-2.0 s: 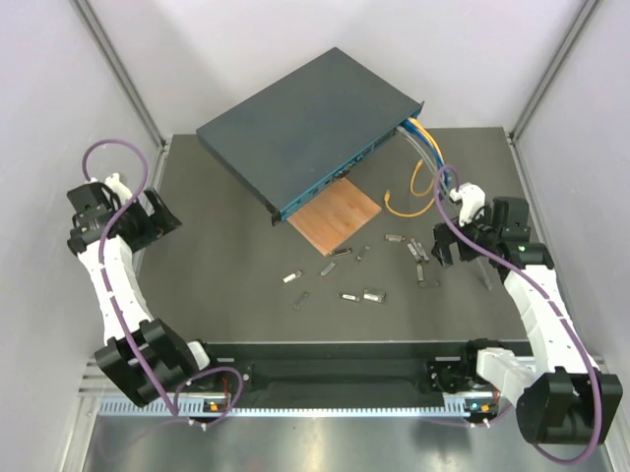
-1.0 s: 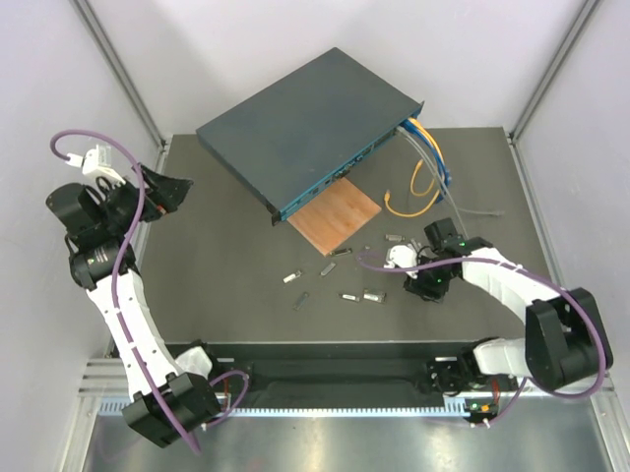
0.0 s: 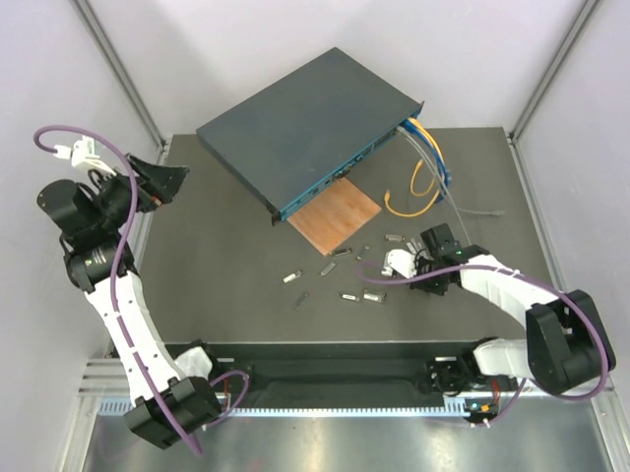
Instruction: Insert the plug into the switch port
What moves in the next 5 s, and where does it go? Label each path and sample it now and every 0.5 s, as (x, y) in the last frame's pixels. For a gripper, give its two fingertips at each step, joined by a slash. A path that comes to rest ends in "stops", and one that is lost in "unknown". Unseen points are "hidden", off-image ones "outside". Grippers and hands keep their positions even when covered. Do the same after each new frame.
small metal transceiver plug: hidden (419, 256) (431, 189) (433, 188) (426, 197) (426, 204) (417, 211) (389, 235) (387, 269) (387, 279) (388, 279)
robot's left gripper: (166, 175)/(186, 167) (161, 128)/(190, 130) (306, 116)/(332, 140) (385, 182)/(407, 214) (392, 193)/(414, 216) (407, 208)/(414, 215) (405, 218)/(405, 218) (382, 250)/(382, 250) (375, 286)/(375, 286) stops
robot's right gripper: (427, 287)/(427, 287) (415, 246)/(416, 245) (430, 189)/(430, 189) (430, 180)/(430, 181) (428, 193)/(429, 193) (423, 200)/(423, 200) (416, 202)/(425, 206) (421, 247)/(443, 213) (421, 281)/(420, 254) (402, 287)/(398, 269) (393, 281)/(391, 270)

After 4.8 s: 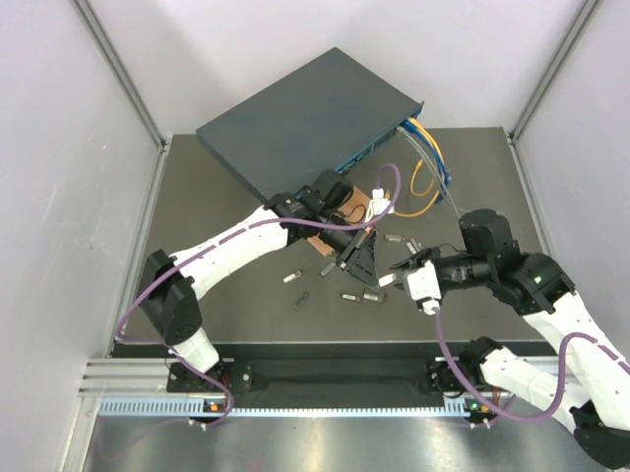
small metal transceiver plug: (387, 280) (390, 277) (390, 260) (381, 217) (374, 189) (373, 185) (369, 174) (366, 172) (365, 171) stops
robot's left gripper: (379, 289)/(379, 289) (379, 289)/(379, 289) (373, 233)/(381, 243) (272, 120)/(292, 125) (207, 155)/(227, 147) (232, 194)/(238, 175) (238, 174)/(239, 158) stops
robot's right gripper: (394, 283)/(391, 269) (392, 276)/(392, 273) (397, 269)/(397, 265) (391, 224)/(393, 221) (381, 196)/(383, 194) (379, 191)/(382, 190) (374, 183)/(377, 181) (370, 180)/(372, 178) stops

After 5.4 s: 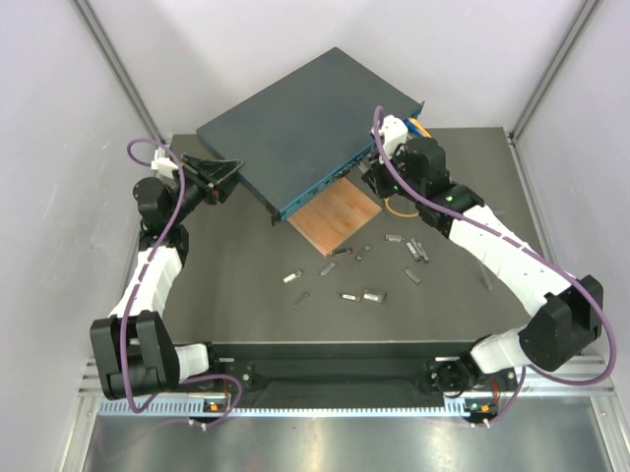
robot's left gripper: (242, 172)/(241, 162) (242, 172)/(241, 162) (242, 172)/(241, 162) (242, 172)/(241, 162) (242, 172)/(242, 162) (242, 172)/(242, 162) (242, 172)/(242, 162) (242, 172)/(242, 162) (242, 172)/(242, 162) (242, 172)/(242, 162) (229, 173)/(229, 154)
robot's right gripper: (365, 175)/(367, 174) (362, 171)/(365, 169) (358, 167)/(360, 165) (359, 169)/(373, 160) (368, 179)/(373, 174) (365, 172)/(368, 170) (362, 168)/(365, 167) (359, 167)/(362, 166) (356, 167)/(357, 166) (357, 169)/(367, 167) (383, 196)/(409, 180)

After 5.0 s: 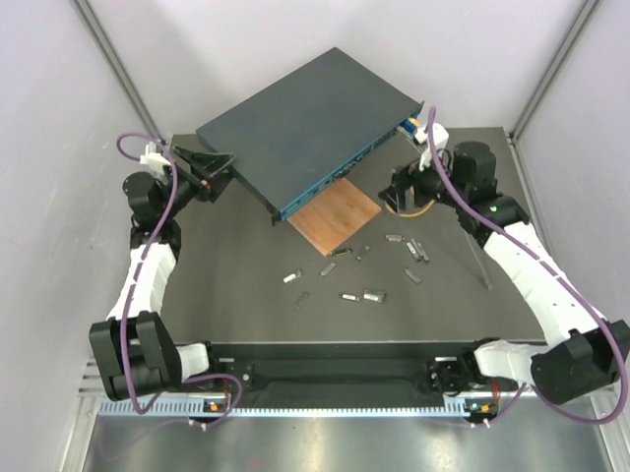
small metal transceiver plug: (412, 275) (412, 275) (412, 275) (412, 275) (404, 250) (393, 234) (374, 269) (370, 282) (367, 266) (365, 250) (369, 255)
robot's left gripper: (231, 173)/(232, 155) (165, 181)/(159, 162) (163, 185)/(160, 167) (162, 168)/(166, 154) (234, 138)/(250, 140) (333, 197)/(341, 229) (364, 246)/(353, 275) (369, 272)/(362, 284) (362, 282)/(362, 282) (349, 259)/(349, 259) (365, 255)/(365, 255)
robot's right gripper: (381, 192)/(407, 177) (412, 233)/(429, 223) (414, 275)/(428, 264) (412, 280)/(420, 272) (418, 261)/(418, 261) (395, 240)/(395, 240) (377, 278)/(377, 277) (371, 286)/(371, 285) (371, 289)/(370, 272) (396, 261)/(410, 222) (392, 270)/(393, 236)

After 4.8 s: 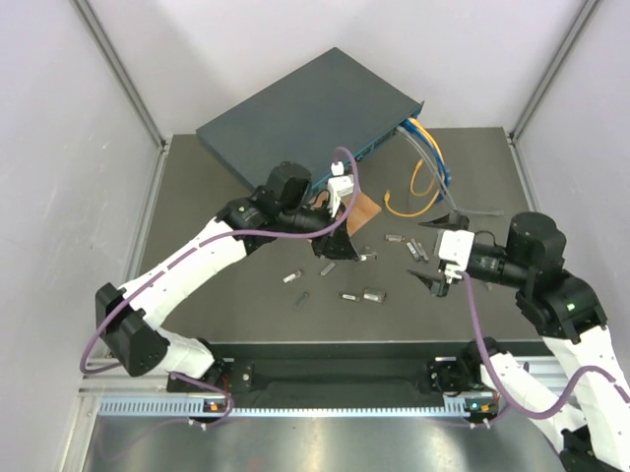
small metal transceiver plug: (365, 257) (373, 254) (375, 254) (372, 256) (381, 218) (386, 180) (378, 165) (373, 161) stops
robot's left gripper: (359, 257)/(359, 257) (368, 252)/(368, 252) (369, 255)/(369, 255) (354, 214)/(363, 222) (253, 133)/(270, 132) (218, 185)/(229, 168) (229, 188)/(233, 169) (243, 181)/(244, 164) (247, 181)/(248, 171) stops
robot's right gripper: (408, 266)/(418, 224) (385, 267)/(385, 243) (381, 255)/(381, 250) (381, 254)/(381, 253) (386, 233)/(387, 232) (398, 185)/(399, 184) (384, 174)/(385, 173) (382, 171)/(382, 170) (379, 166)/(380, 166) stops

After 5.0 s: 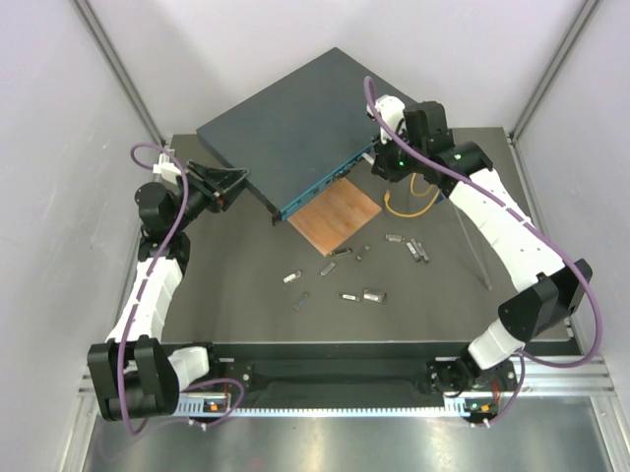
robot's right gripper: (376, 169)/(377, 168) (377, 167)/(378, 167) (375, 168)/(376, 167) (374, 169)/(375, 168) (374, 171)/(375, 170) (375, 163)/(375, 162) (371, 165)/(372, 164) (369, 162)/(370, 162) (362, 161)/(369, 156) (373, 168)/(387, 157) (377, 164)/(382, 161)

